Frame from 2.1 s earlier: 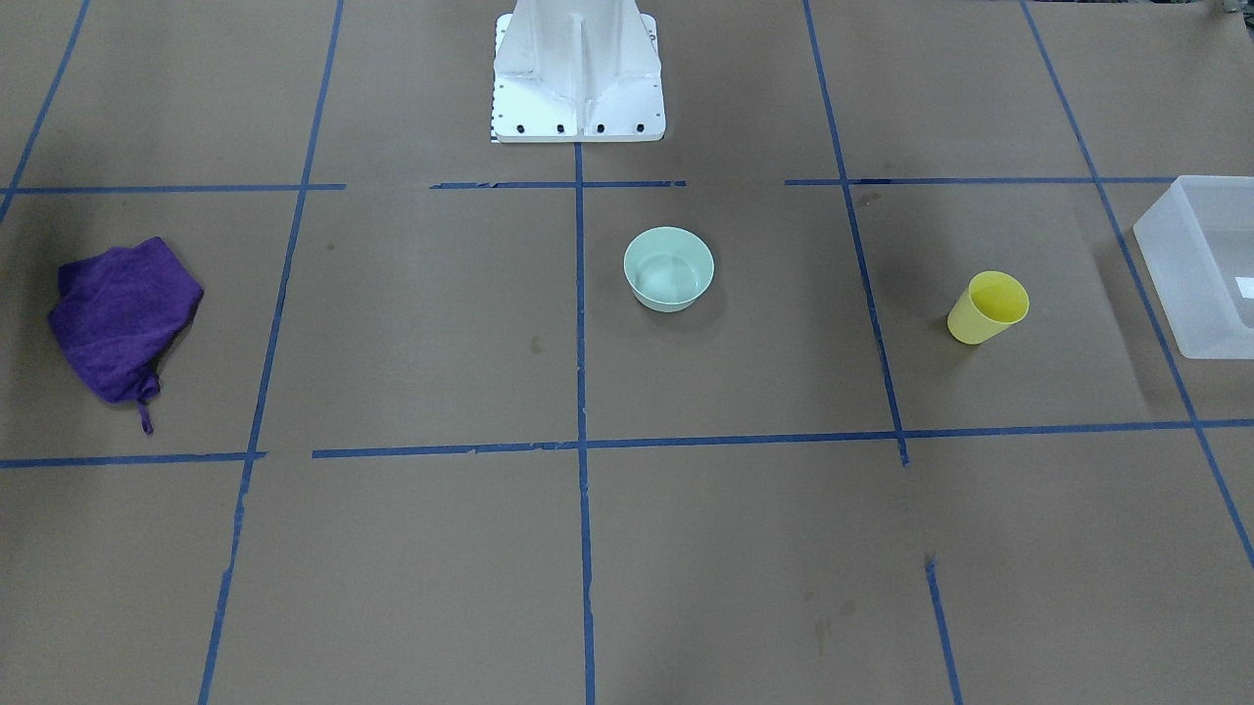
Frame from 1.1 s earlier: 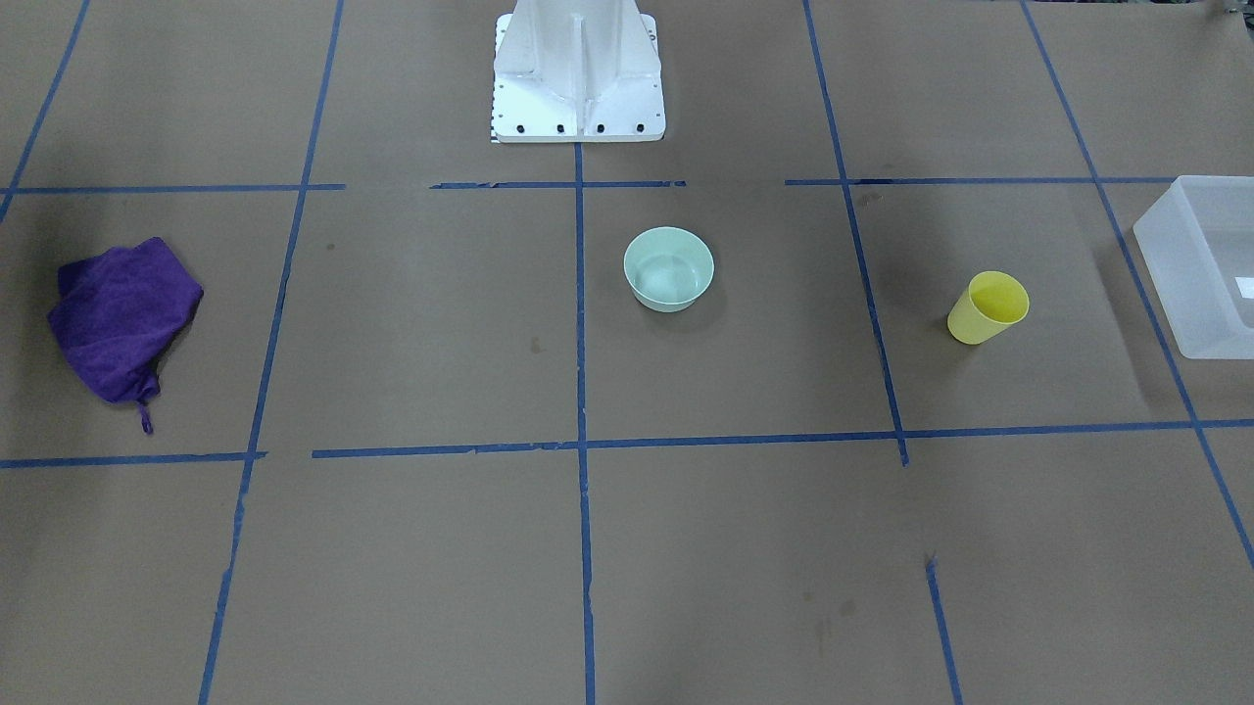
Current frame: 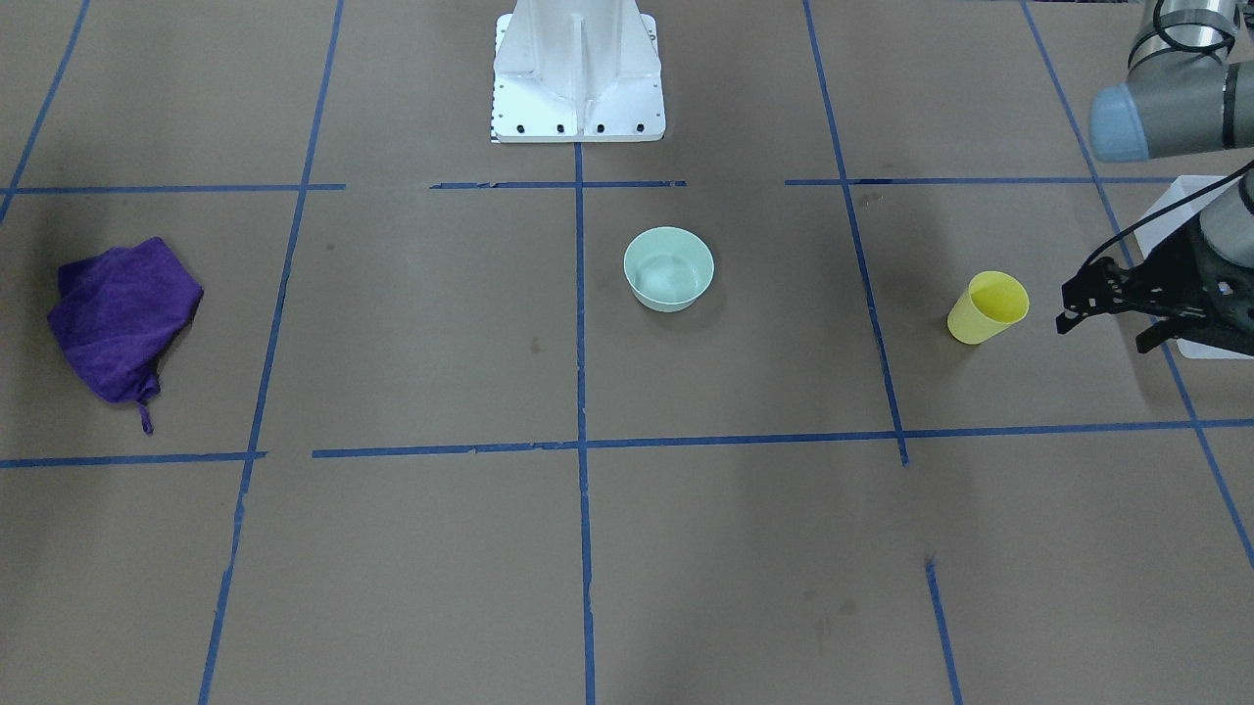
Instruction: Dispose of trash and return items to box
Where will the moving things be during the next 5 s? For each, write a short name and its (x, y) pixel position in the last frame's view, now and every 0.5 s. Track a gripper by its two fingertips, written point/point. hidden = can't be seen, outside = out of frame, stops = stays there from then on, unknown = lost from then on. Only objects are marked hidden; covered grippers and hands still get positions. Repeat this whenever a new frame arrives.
yellow cup: (988, 307) (988, 307) (988, 307) (992, 301) (997, 292) (1001, 286) hidden hidden hidden (1218, 281) (1215, 286)
robot's left gripper: (1141, 347)/(1066, 328) (1073, 326)/(1007, 310) (1053, 317)/(988, 304) (1041, 315)/(980, 304) (1004, 312)/(992, 310) (1091, 297)/(1089, 296) outside outside outside (1250, 299)/(1231, 293) outside/(1222, 297)
robot's right gripper: outside outside outside outside outside outside outside (24, 337)/outside (46, 328)/outside (81, 319)/(3, 329) (131, 304)/(56, 309)

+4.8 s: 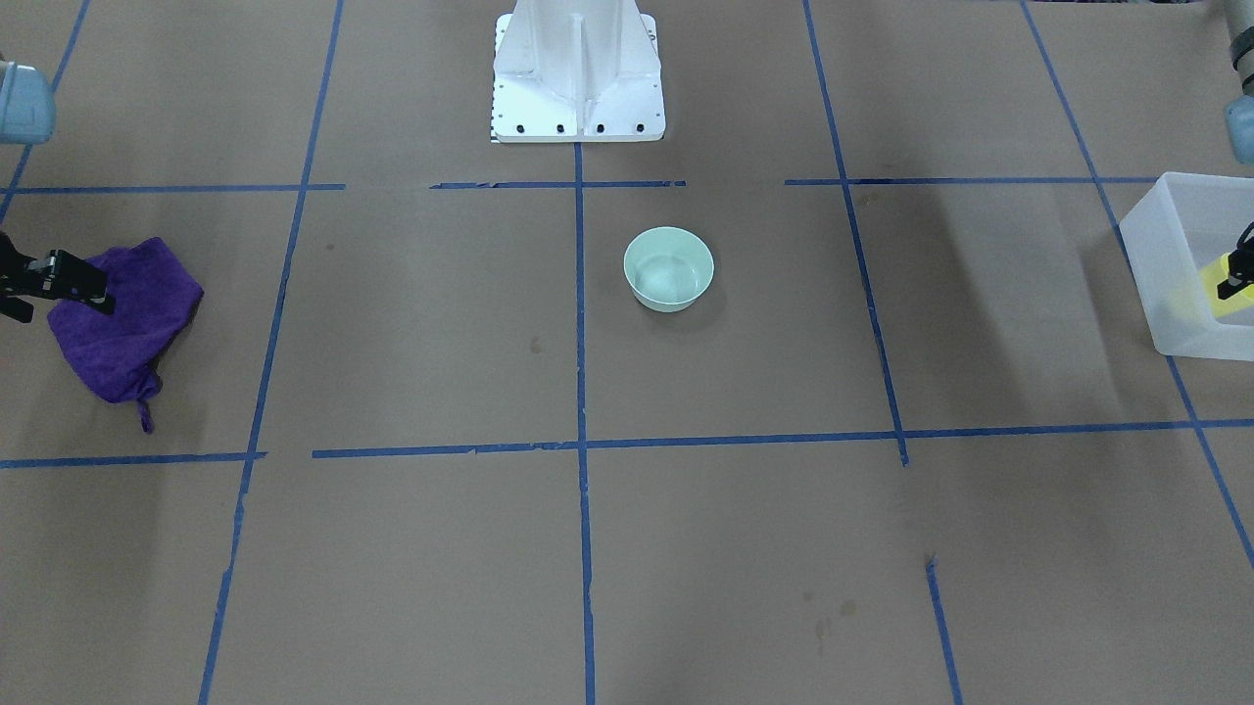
purple cloth: (123, 319) (123, 319) (123, 319) (123, 319) (122, 319) (95, 313) (50, 303) (10, 294) hidden hidden hidden
mint green bowl: (668, 268) (668, 268) (668, 268) (668, 268) (668, 268) (668, 268) (668, 268) (668, 269) (668, 270) (668, 272) (702, 276)
robot's left gripper: outside/(1223, 295) outside/(1204, 299) (1098, 308)/(1035, 302) (992, 298)/(931, 294) (930, 290)/(870, 288) (844, 275)/(787, 277) (756, 253)/(701, 260) (741, 255)/(686, 263) (732, 265)/(682, 273) (711, 272)/(699, 274) (702, 263)/(700, 263)
robot's right gripper: (115, 308)/(40, 314) (150, 306)/(75, 310) (158, 308)/(84, 311) (156, 310)/(89, 312) (141, 312)/(109, 313) (130, 309)/(124, 309) (67, 294)/(61, 294) outside outside outside outside

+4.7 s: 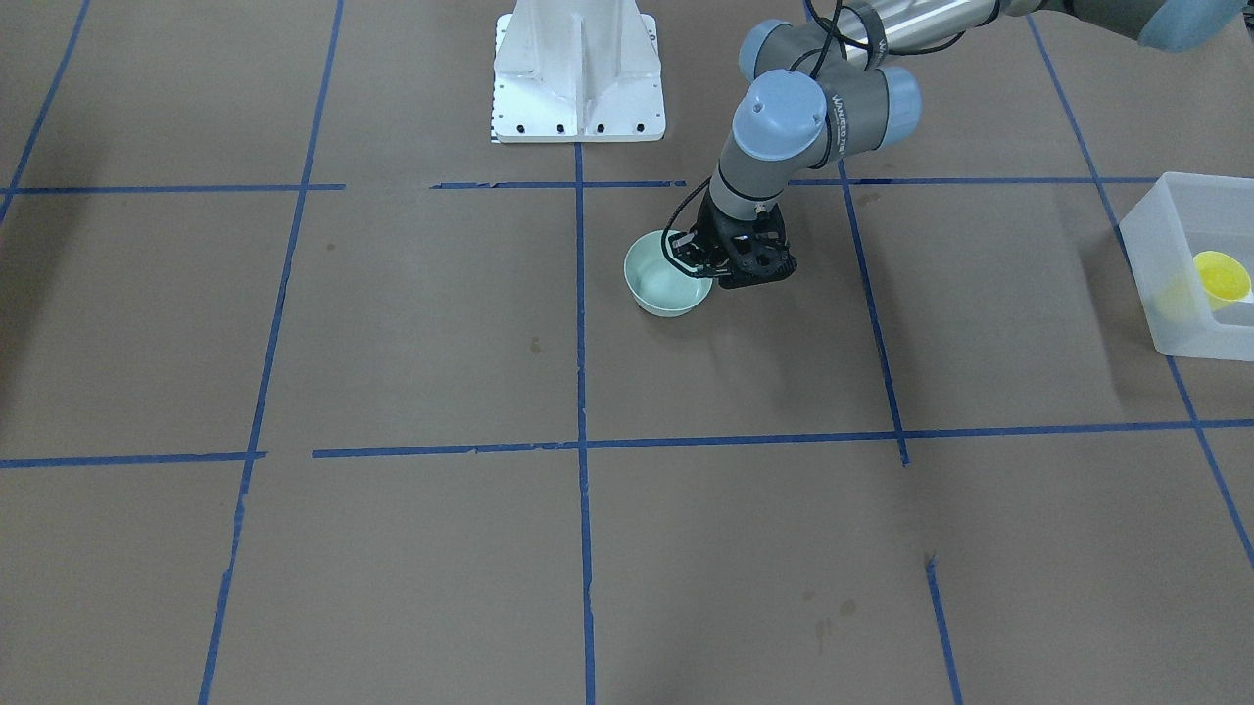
mint green bowl: (668, 272) (722, 278) (786, 285) (975, 296) hidden hidden hidden hidden hidden hidden hidden
robot's left gripper: (704, 271)/(702, 272) (713, 261)/(711, 261) (833, 284)/(830, 284) (1060, 303)/(1056, 303) outside outside outside outside outside outside outside/(1185, 263)

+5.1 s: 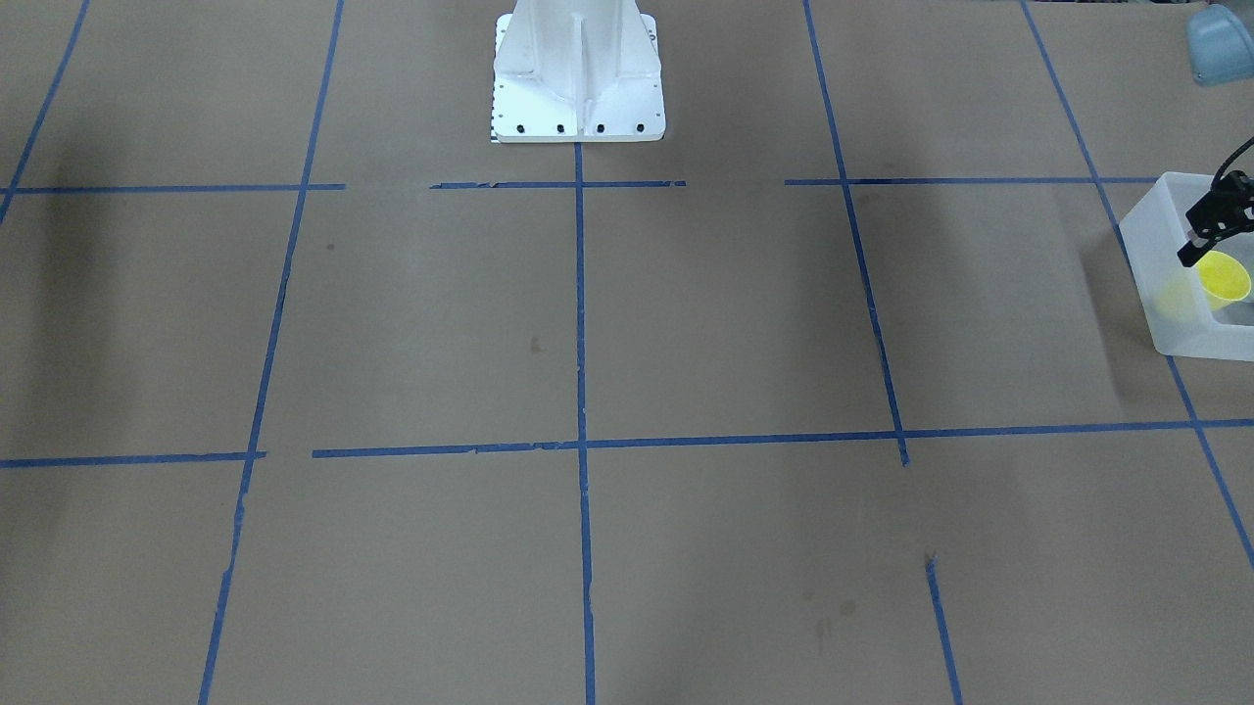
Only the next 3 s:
robot's left gripper: outside/(1183, 262) outside/(1252, 241) outside/(1252, 238) outside/(1249, 236) outside/(1251, 241) outside/(1250, 235) outside/(1245, 224)

